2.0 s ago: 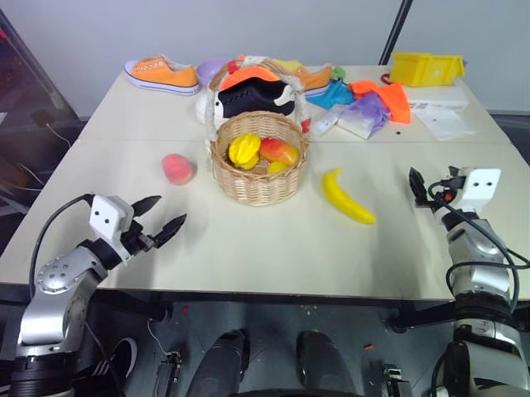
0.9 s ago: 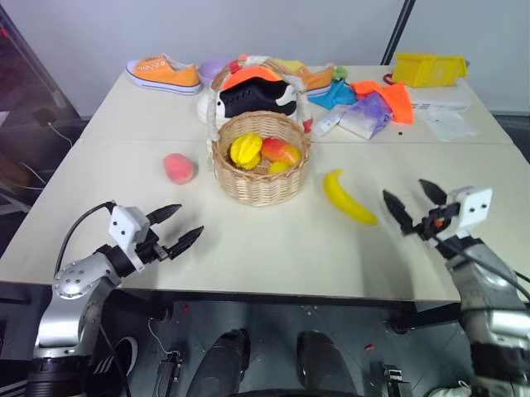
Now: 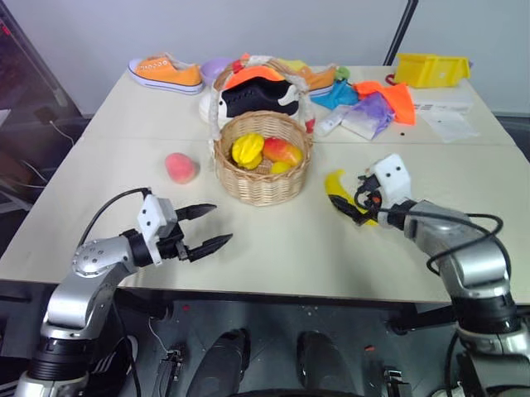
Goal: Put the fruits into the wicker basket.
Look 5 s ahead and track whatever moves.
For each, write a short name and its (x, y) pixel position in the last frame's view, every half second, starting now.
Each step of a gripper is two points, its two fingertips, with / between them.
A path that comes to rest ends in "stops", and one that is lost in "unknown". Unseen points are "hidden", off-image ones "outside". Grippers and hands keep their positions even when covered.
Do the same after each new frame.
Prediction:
yellow banana: (344, 199) (344, 199) (332, 192) (295, 183) (259, 149) (249, 152) (248, 163) stops
left gripper: (217, 206)/(234, 235) (231, 208)/(244, 240) (226, 201)/(242, 231) (213, 187)/(232, 213) (202, 183)/(225, 208) (200, 183)/(224, 208) (188, 185)/(213, 206) (137, 187)/(170, 195) (149, 163)/(180, 165) (160, 159)/(191, 161) (163, 160)/(190, 164)
right gripper: (328, 195)/(361, 177) (326, 210)/(353, 186) (325, 205)/(339, 190) (293, 204)/(307, 188) (258, 168)/(273, 153) (242, 158)/(259, 141) (259, 159)/(282, 130) (308, 210)/(335, 184) (298, 208)/(324, 179) (288, 219)/(310, 187) (285, 211)/(307, 178)

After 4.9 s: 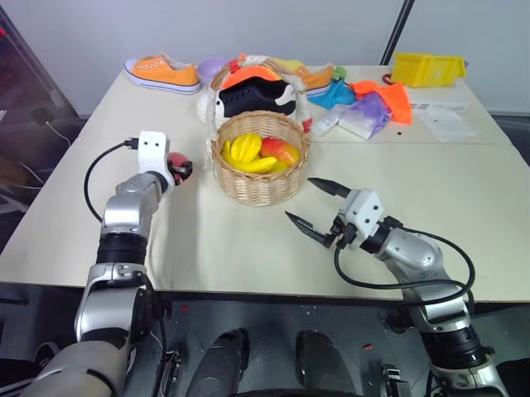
yellow banana: (248, 163) (248, 163) (248, 163) (248, 163) (248, 163) (248, 163) (246, 163) (261, 151) (359, 144) (430, 160) (445, 165)
pink peach: (176, 167) (174, 166) (210, 135) (255, 131) (261, 150) (261, 150) (261, 150) (283, 148) (383, 146) (458, 168) (473, 175)
wicker basket: (258, 152) (258, 152) (258, 152) (258, 152) (258, 152) (258, 152) (257, 152) (280, 144) (385, 140) (455, 166) (469, 173)
yellow starfruit: (246, 148) (246, 148) (246, 148) (245, 148) (243, 148) (243, 148) (243, 148) (265, 143) (367, 137) (444, 157) (461, 162)
red and yellow mango: (279, 151) (279, 151) (279, 151) (279, 151) (279, 151) (279, 151) (279, 151) (300, 150) (404, 152) (481, 178) (495, 186)
left gripper: (163, 160)/(191, 165) (163, 160)/(187, 164) (201, 124)/(224, 130) (237, 119)/(264, 131) (209, 146)/(238, 167) (188, 166)/(217, 186) (172, 179)/(202, 200) (182, 175)/(212, 197) (206, 170)/(231, 197) (239, 168)/(254, 200) (244, 174)/(259, 206)
right gripper: (285, 211)/(307, 179) (283, 209)/(306, 178) (290, 202)/(316, 173) (296, 194)/(323, 167) (308, 174)/(337, 151) (299, 145)/(328, 126) (294, 120)/(314, 109) (326, 119)/(336, 116) (444, 124)/(455, 123) (508, 179)/(516, 175) (516, 168)/(528, 169)

